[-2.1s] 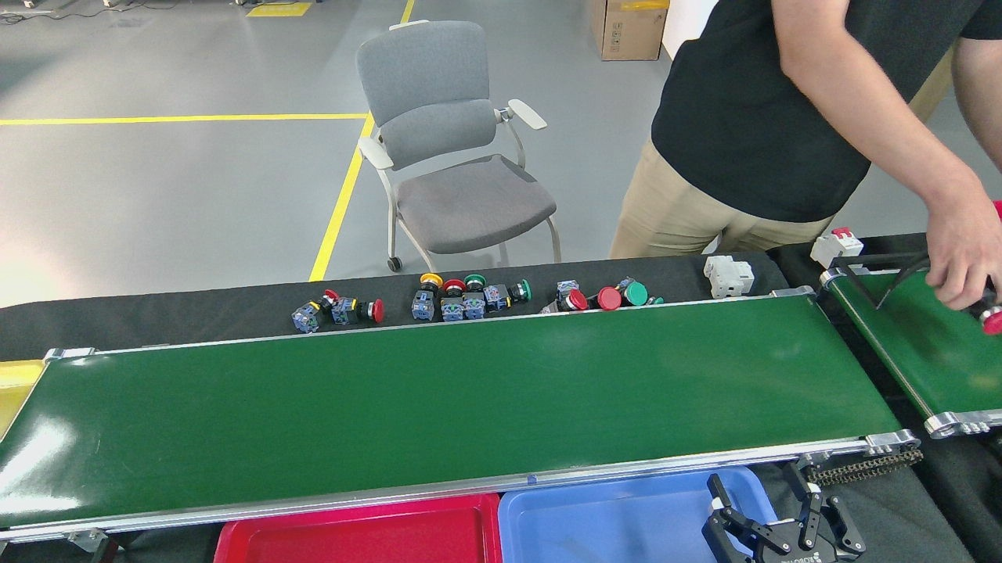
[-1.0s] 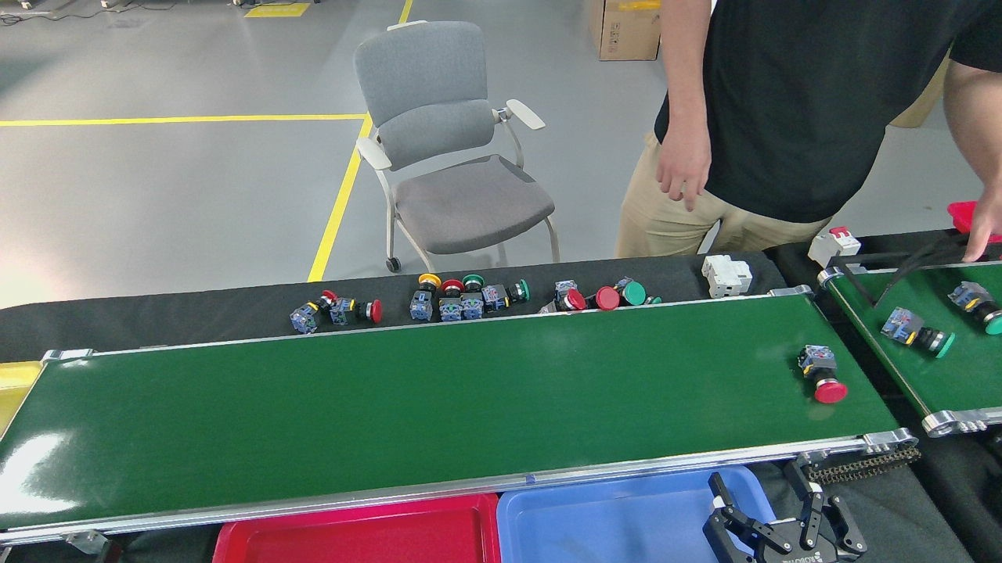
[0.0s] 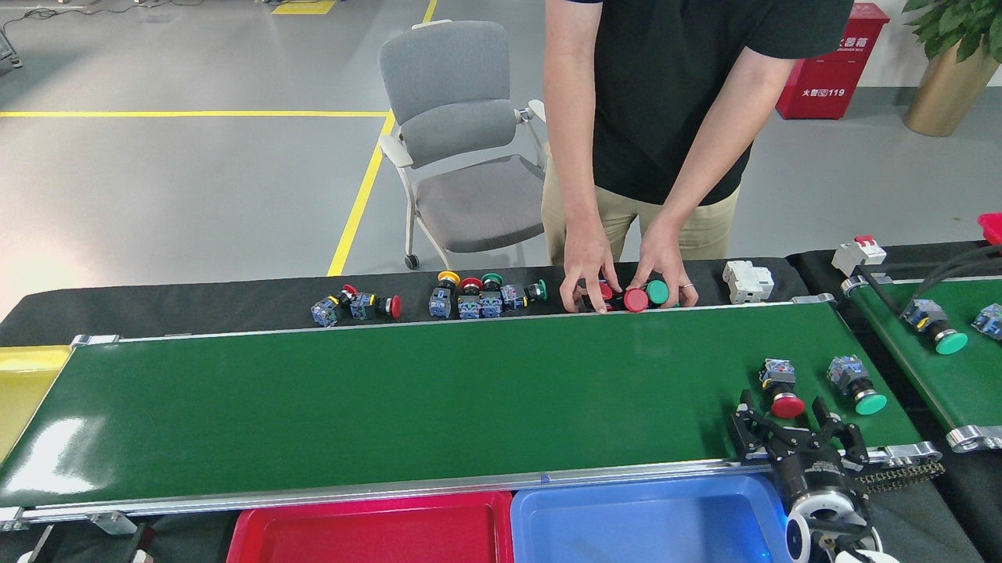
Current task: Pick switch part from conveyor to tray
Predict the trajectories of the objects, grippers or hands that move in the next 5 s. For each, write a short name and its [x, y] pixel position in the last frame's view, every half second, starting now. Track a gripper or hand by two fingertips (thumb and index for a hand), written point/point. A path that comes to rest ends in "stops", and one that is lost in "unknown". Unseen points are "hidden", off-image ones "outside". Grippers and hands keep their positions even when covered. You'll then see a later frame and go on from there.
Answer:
red push-button switch: [781, 388] [758, 393] [630, 450] [479, 527] hidden hidden hidden hidden hidden hidden hidden
green push-button switch: [856, 385] [834, 391] [802, 392] [771, 395] [733, 395] [696, 396] [667, 395] [639, 391] [566, 421] [460, 530] [435, 555]
green push-button switch: [935, 325] [920, 337] [885, 348] [852, 359] [813, 355] [780, 356] [752, 359] [724, 359] [693, 361] [663, 364] [632, 366]
yellow push-button switch: [996, 325] [981, 336] [950, 343] [914, 359] [866, 366] [830, 363] [803, 365] [774, 367] [743, 369] [713, 371] [680, 373]
red push-button switch: [596, 289] [619, 285] [634, 256] [648, 210] hidden [897, 390] [832, 429] [810, 430] [778, 432] [745, 436] [711, 437]
red push-button switch: [592, 302] [628, 305] [642, 273] [656, 230] hidden [991, 332] [965, 342] [928, 348] [868, 376] [830, 391] [798, 394]
green push-button switch: [654, 291] [692, 257] [803, 212] [928, 188] hidden hidden [986, 330] [959, 341] [899, 365] [851, 378] [817, 381]
green push-button switch: [670, 299] [707, 269] [837, 208] [974, 178] hidden hidden hidden hidden [1000, 332] [992, 338] [964, 343]
white circuit breaker: [858, 257] [870, 261] [869, 260] [872, 261] [866, 259] [862, 257] [867, 258] hidden hidden hidden [996, 330]
white circuit breaker: [748, 281] [757, 284] [757, 284] [759, 285] [754, 283] [751, 282] [757, 274] [762, 255] [828, 234] [798, 218] [787, 213]
red push-button switch: [631, 300] [661, 301] [662, 301] [665, 302] [661, 301] [658, 300] [661, 300] stops
hand on the left: [615, 289]/[603, 310] [637, 286]/[614, 302] [654, 256]/[627, 274] [811, 242]/[799, 264] [974, 276]/[958, 304] [870, 268]/[850, 304] [777, 257]/[758, 290] [779, 234]/[754, 269] [677, 242]/[651, 258] [573, 290]/[514, 292] [547, 308]/[487, 312]
hand on the right: [632, 288]/[669, 305] [679, 255]/[707, 276] [794, 201]/[819, 233] [910, 186]/[933, 216] outside outside [850, 257]/[899, 266] outside [852, 217]/[869, 250] [796, 208]/[812, 238] [784, 205]/[802, 233]
robot's left gripper: [66, 529]/[148, 529] [112, 518]/[188, 524] [99, 517]/[177, 523] stops
robot's right gripper: [815, 400]/[751, 394] [783, 381]/[772, 380] [607, 434]/[598, 440] [490, 512]/outside [662, 392]/[596, 407] [745, 489]/[672, 489] [714, 398]/[647, 399] [639, 388]/[630, 389] [593, 397]/[586, 399] [475, 501]/[420, 555] [570, 418]/[506, 444]

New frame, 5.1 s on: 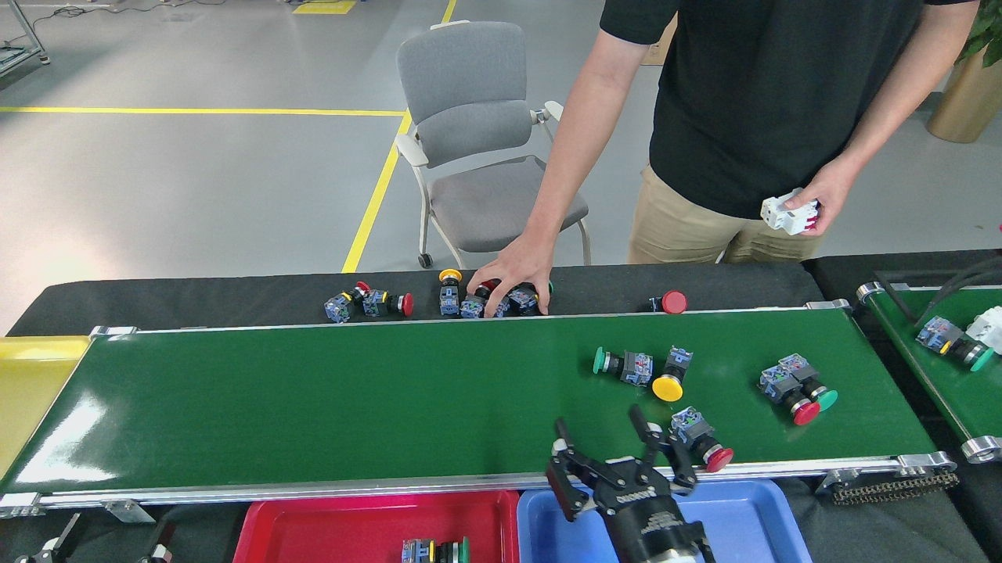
green push-button switch: [623, 366] [588, 365] [560, 368] [530, 369] [497, 370] [462, 371] [425, 372] [386, 377] [363, 380] [354, 430] [363, 532]
yellow push-button switch: [672, 374] [637, 373] [607, 375] [577, 377] [544, 378] [510, 379] [472, 380] [436, 383] [413, 380] [393, 378] [374, 377]
red push-button switch: [701, 438] [663, 438] [631, 440] [600, 442] [556, 456] hidden [445, 561] stops
red push-button switch: [789, 394] [753, 393] [723, 395] [693, 398] [659, 399] [624, 400] [585, 399] [546, 400] [512, 403] [483, 405] [460, 405]
green push-button switch: [808, 382] [771, 380] [743, 382] [713, 385] [680, 386] [645, 387] [607, 387] [568, 388] [535, 391] [506, 393] [483, 393]
green push-button switch: [955, 344] [902, 366] [860, 387] [824, 394] [791, 395] [756, 397] [716, 395] [677, 394] [645, 397] [616, 399] [597, 400]
white circuit breaker: [996, 330] [960, 332] [941, 342] [902, 360] [850, 373] [817, 375] [777, 373] [738, 371] [707, 373] [681, 377] [659, 381]
white circuit breaker: [789, 213] [820, 205] hidden hidden hidden hidden hidden hidden hidden [993, 322] [980, 333]
red push-button switch: [478, 300] [525, 288] [626, 249] [692, 221] hidden [986, 333] [947, 332] [913, 334] [863, 358] [824, 376] [806, 383]
green push-button switch: [501, 297] [544, 282] [638, 234] [700, 199] hidden [999, 327] [979, 328] [939, 324] [900, 352] [871, 371] [858, 371]
green push-button switch: [529, 297] [569, 274] [655, 216] [712, 175] hidden hidden hidden [994, 306] [967, 314] [945, 323] [929, 337]
yellow push-button switch: [449, 292] [443, 293] [446, 293] [449, 292] [448, 292] [447, 292] [441, 294] [433, 295] [435, 295] [495, 272] [727, 219]
red push-button switch: [348, 302] [339, 303] [342, 303] [346, 302] [345, 302] [344, 302] [338, 305] [329, 306] [357, 294] [406, 280] [568, 254]
red push-button switch: [388, 303] [382, 305] [385, 304] [388, 303] [387, 303] [386, 303] [380, 305] [370, 308] [392, 299] [421, 281] [551, 246]
red push-button switch: [667, 302] [660, 300] [663, 301] [666, 302] [665, 302] [665, 302] [657, 300] [649, 299] [524, 293] [500, 269] [744, 222]
hand on the left: [545, 310]/[488, 314] [583, 286]/[522, 297] [667, 222]/[619, 255] [849, 222]/[826, 253] [955, 250]/[957, 271] [782, 213]/[776, 236] [653, 199]/[642, 218] [469, 234]/[451, 248] [433, 264]/[407, 282] [436, 276]/[407, 293] [579, 241]/[555, 255]
hand on the right: [786, 205]/[805, 233] [820, 199]/[838, 226] outside outside outside outside outside [701, 236]/[719, 272] [537, 262]/[564, 292] [487, 259]/[511, 286] [731, 207]/[741, 233]
robot's left gripper: [93, 519]/[170, 526] [77, 527]/[158, 526] [85, 524]/[165, 525] [86, 522]/[166, 523] [84, 521]/[164, 522] [203, 436]/[269, 456] [342, 388]/[399, 412] [351, 374]/[407, 394] [339, 363]/[394, 376] [362, 389]/[365, 390] [355, 530]/outside
robot's right gripper: [625, 410]/[558, 423] [691, 493]/[620, 502] [687, 449]/[618, 459] [614, 426]/[574, 435] [571, 436]/[562, 439] [487, 508]/outside [538, 451]/[485, 499] [701, 448]/[635, 453] [654, 416]/[588, 425] [658, 416]/[590, 419] [616, 397]/[591, 399]

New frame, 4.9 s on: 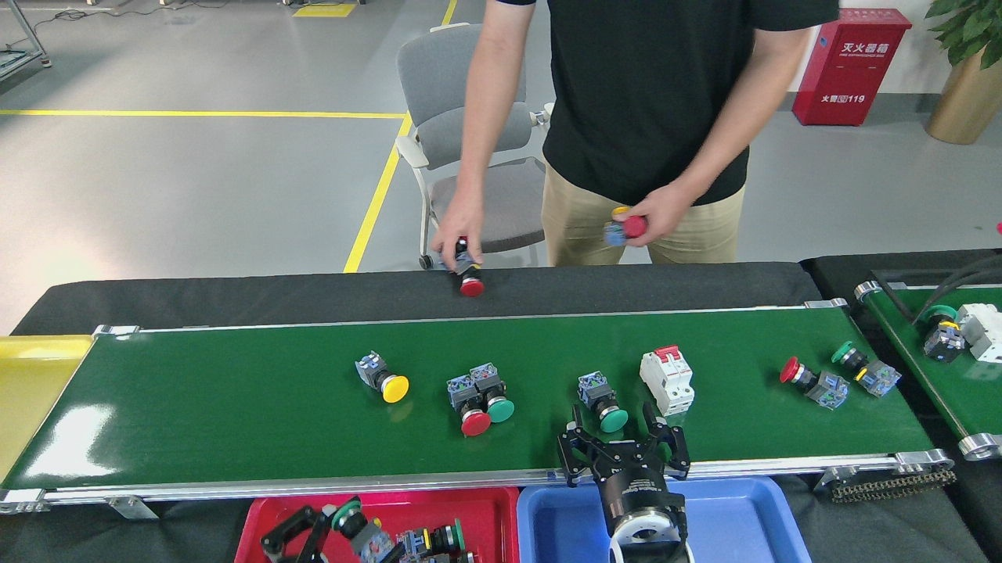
yellow push-button switch: [382, 377] [354, 379] [316, 381] [282, 383] [242, 382] [227, 380] [236, 373] [299, 510] [320, 557] stops
red push-button switch: [468, 405] [439, 405] [401, 409] [363, 411] [321, 414] [296, 414] [280, 413] [250, 410] [215, 413] [178, 416] [142, 418]
green push-button switch: [492, 393] [462, 394] [426, 395] [390, 398] [348, 401] [323, 401] [305, 398] [278, 396] [245, 398] [207, 400] [172, 403]
green push-button switch: [601, 400] [585, 402] [487, 488] [450, 544] hidden hidden hidden hidden hidden hidden hidden
white circuit breaker: [667, 380] [639, 382] [601, 383] [566, 384] [526, 385] [496, 386] [471, 386] [440, 386] [406, 389] [369, 392] [330, 394]
white circuit breaker: [988, 332] [961, 338] [940, 345] [897, 351] [865, 363] [839, 370] [818, 375] [791, 378] [760, 378] [725, 379] [689, 378]
red push-button switch: [814, 382] [788, 386] [751, 386] [717, 386] [676, 386] [647, 387] [621, 389] [597, 387] [561, 420] [499, 494] hidden
green push-button switch: [866, 369] [839, 375] [803, 375] [770, 374] [729, 374] [701, 375] [677, 378] [649, 374] [617, 375] [583, 375] [546, 376]
green push-button switch: [941, 332] [898, 348] [850, 338] [815, 338] [777, 339] [750, 341] [727, 344] [699, 347] [667, 347] [633, 348] [596, 349]
yellow push-button switch: [617, 227] [979, 202] hidden hidden hidden [994, 314] [978, 323] [963, 335] [950, 346] [908, 362] [840, 380]
red push-button switch: [465, 271] [807, 218] [970, 289] hidden hidden hidden hidden hidden [996, 322] [973, 328] [944, 335]
red push-button switch: [451, 258] [778, 217] hidden hidden [988, 332] [962, 337] [927, 345] [895, 363] [868, 372] [835, 373] [798, 372]
red push-button switch: [632, 227] [997, 211] hidden [954, 322] [935, 332] [912, 347] [877, 369] [846, 376] [814, 377] [780, 377] [742, 377]
hand on the left: [478, 261]/[453, 267] [817, 198]/[793, 227] [972, 267]/[958, 287] [939, 177]/[937, 200] [692, 184]/[680, 199] [658, 167]/[648, 180] [658, 160]/[651, 173] [651, 158]/[646, 171] [654, 164]/[649, 176] [647, 163]/[643, 175] [643, 165]/[638, 178]
hand on the right: [625, 214]/[631, 242] [974, 189]/[993, 213] outside outside [877, 220]/[889, 226] [835, 226]/[848, 233] [805, 203]/[817, 210] [784, 199]/[787, 212] [801, 185]/[804, 196] [795, 178]/[798, 189] [785, 178]/[787, 189]
robot's left gripper: [353, 504]/[401, 555] [251, 511]/[315, 537] [163, 503]/[237, 504] [260, 414]/[325, 427] [226, 386]/[289, 389] [235, 376]/[242, 376] [245, 373]/[247, 373] [281, 490]/[335, 529] [181, 488]/[248, 504] [125, 459]/[195, 461] [112, 436]/[179, 432]
robot's right gripper: [640, 404]/[584, 407] [597, 398]/[585, 400] [511, 470]/[491, 484] [492, 499]/[437, 556] [668, 442]/[599, 453] [698, 457]/[626, 460] [678, 391]/[614, 392] [603, 379]/[593, 380] [566, 409]/[554, 412] [491, 511]/outside [579, 419]/[518, 447]

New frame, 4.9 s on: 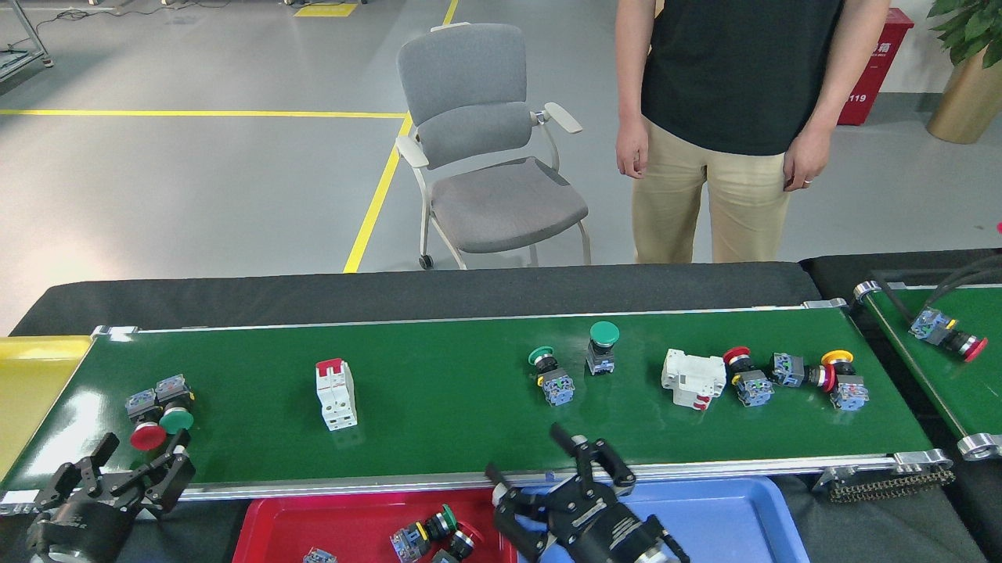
red push-button switch: [146, 419] [117, 410] [142, 376] [136, 373] [122, 357] [182, 445] [270, 526] [314, 539] stops
green push-button switch: [175, 404] [147, 398] [163, 355] [139, 348] [104, 346] [78, 355] [24, 369] [22, 367] [26, 363] stops
white circuit breaker: [335, 394] [297, 397] [271, 394] [242, 394] [211, 393] [178, 394] [132, 405] [98, 407] [70, 404] [37, 407] [3, 427]
white circuit breaker: [694, 378] [656, 378] [630, 378] [599, 374] [581, 361] [598, 389] [610, 518] [613, 548] stops
green push-button switch: [551, 375] [515, 377] [489, 377] [459, 378] [427, 378] [398, 380] [358, 386] [324, 388] [294, 386] [263, 388] [231, 388]
green push-button switch: [601, 349] [565, 349] [539, 349] [509, 350] [478, 352] [450, 353] [410, 358] [376, 358] [346, 358] [315, 360] [283, 360]
yellow push-button switch: [845, 380] [806, 379] [781, 383] [752, 385] [721, 386] [701, 388] [663, 386] [628, 389] [598, 391] [565, 391] [533, 391]
red push-button switch: [947, 333] [926, 345] [829, 386] [802, 389] [771, 391] [744, 394] [704, 391] [670, 394] [640, 396] [607, 396] [574, 397]
red push-button switch: [803, 372] [766, 372] [741, 374] [711, 377] [679, 378] [658, 378] [619, 378] [585, 381] [556, 382] [524, 383] [491, 383]
red push-button switch: [747, 377] [711, 375] [683, 378] [655, 380] [628, 379] [634, 413] [613, 422] [579, 425] [548, 427] [513, 427] [477, 427]
hand on the left: [643, 166]/[639, 178] [639, 163]/[634, 175] [647, 164]/[642, 177] [649, 167]/[645, 179] [643, 166]/[638, 179] [632, 163]/[628, 176] [618, 160]/[614, 172] [622, 159]/[618, 172] stops
hand on the right: [786, 178]/[787, 189] [780, 175]/[782, 186] [787, 177]/[789, 188] [790, 179]/[792, 190] [783, 182]/[784, 195] [775, 186]/[775, 198] [759, 182]/[759, 193] stops
robot's left gripper: [118, 439]/[185, 436] [109, 417]/[175, 408] [152, 387]/[171, 384] [152, 379]/[162, 377] [155, 357]/[160, 357] [208, 439]/[215, 442] [264, 539]/outside [180, 521]/[242, 556] [51, 487]/[122, 493] [200, 433]/[257, 455] [206, 401]/[263, 410]
robot's right gripper: [551, 434]/[492, 471] [705, 463]/[635, 465] [648, 404]/[582, 403] [618, 376]/[595, 376] [596, 378]/[581, 378] [617, 394]/[601, 396] [688, 485]/[674, 493] [744, 477]/[690, 518] [770, 409]/[699, 407] [712, 413]/[642, 415] [601, 386]/[541, 395]

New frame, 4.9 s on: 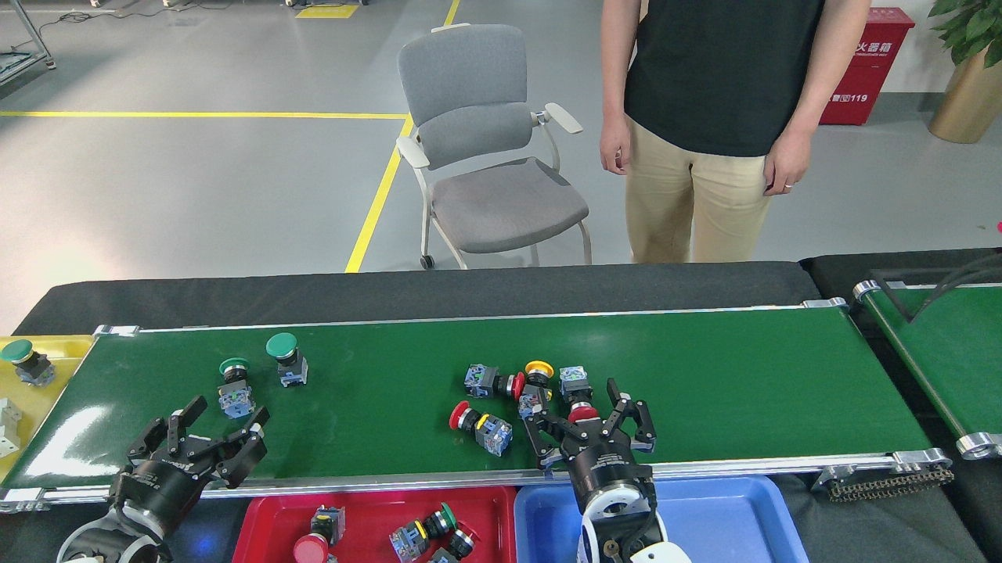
red push-button switch: [449, 551] [450, 549] [451, 549] [451, 549] [424, 555] stops
red push-button switch: [319, 535] [320, 535] [321, 533] [341, 532] [356, 529] [357, 529] [352, 532] [352, 532] [354, 532] stops
green push-button switch: [235, 388] [216, 390] [229, 402] [271, 520] [281, 555] stops
green push-button switch: [286, 360] [270, 360] [287, 360] [283, 363] [260, 366] [223, 369] [184, 374] [151, 375] [122, 375] [92, 376] [52, 386]
yellow push-button switch: [535, 391] [513, 392] [489, 395] [458, 397] [428, 399] [387, 402] [350, 405] [314, 406] [304, 399] [277, 400] [240, 404]
red push-button switch: [578, 397] [552, 394] [539, 386] [466, 476] [459, 540] [465, 552] stops
red push-button switch: [495, 383] [463, 383] [431, 385] [400, 386] [370, 388] [331, 389] [293, 394] [258, 396] [227, 397] [197, 398] [163, 401]
red push-button switch: [481, 427] [449, 427] [414, 430] [381, 431] [350, 433] [308, 436] [268, 441] [233, 438] [269, 494] [312, 538] [352, 555]
hand on the left: [628, 163]/[623, 175] [630, 164]/[625, 177] [631, 164]/[626, 177] [633, 163]/[629, 175] [635, 163]/[631, 175] [618, 141]/[612, 153] [621, 25]/[618, 35] [614, 40]/[607, 56] [609, 30]/[605, 42] [606, 33]/[602, 55] [587, 59]/[580, 85]
hand on the right: [766, 183]/[766, 195] [765, 183]/[765, 195] [768, 183]/[768, 195] [770, 183]/[770, 195] [768, 186]/[768, 198] [763, 193]/[769, 205] [818, 89]/[827, 99] [803, 55]/[800, 69] [794, 67]/[800, 79] [765, 97]/[777, 108] [756, 148]/[767, 155]
robot's left gripper: [208, 403]/[265, 414] [201, 394]/[245, 395] [228, 391]/[232, 392] [254, 491]/[306, 537] [162, 503]/[228, 523] [217, 482]/[279, 506] [233, 446]/[293, 466] [240, 425]/[254, 428] [250, 437]/[252, 438] [284, 543]/outside [137, 519]/[210, 530]
robot's right gripper: [608, 384]/[546, 393] [594, 393]/[537, 403] [561, 393]/[546, 395] [496, 456]/[476, 468] [503, 479]/[448, 530] [700, 402]/[635, 406] [785, 475]/[711, 472] stops

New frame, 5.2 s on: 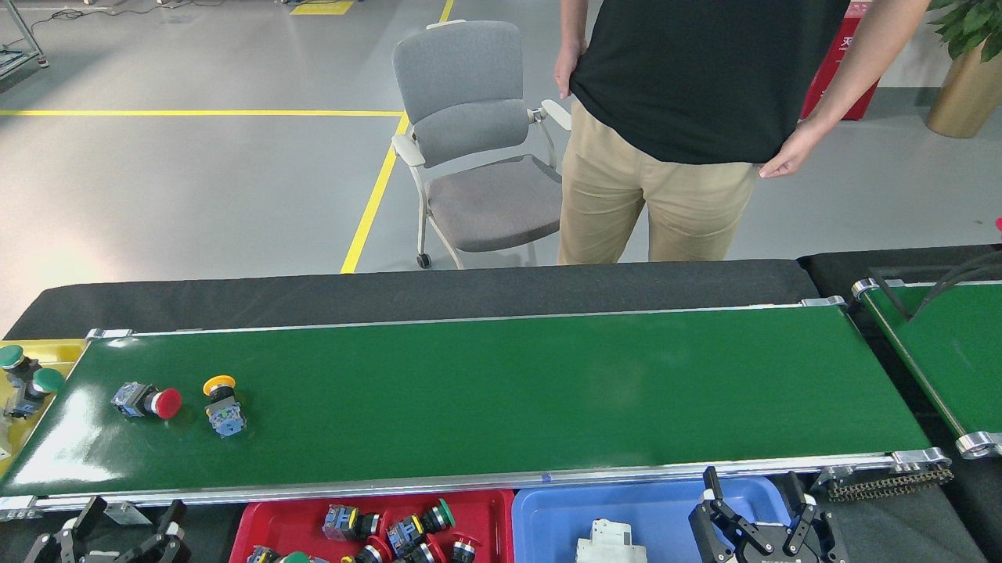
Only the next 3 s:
yellow push-button switch: [224, 405] [187, 410] [154, 411] [158, 411] [239, 454] [345, 532] [348, 532]
red push-button switch: [147, 402] [110, 405] [80, 406] [39, 410] [10, 415] stops
hand on the left: [575, 74]/[565, 97] [559, 121]/[548, 135] [564, 166]/[556, 180] [560, 174]/[553, 189] [567, 178]/[560, 192] [572, 182]/[566, 196] [579, 185]/[573, 199]
hand on the right: [761, 172]/[772, 175] [733, 196]/[743, 204] [711, 216]/[721, 226] [723, 225]/[730, 236] [708, 221]/[716, 232] [718, 226]/[726, 236] [728, 231]/[737, 241]
robot's left gripper: [106, 505]/[180, 509] [145, 430]/[210, 437] [127, 412]/[188, 411] [154, 409]/[158, 409] [247, 474]/[277, 491] [245, 512]/[303, 546] [55, 554]/[131, 547]

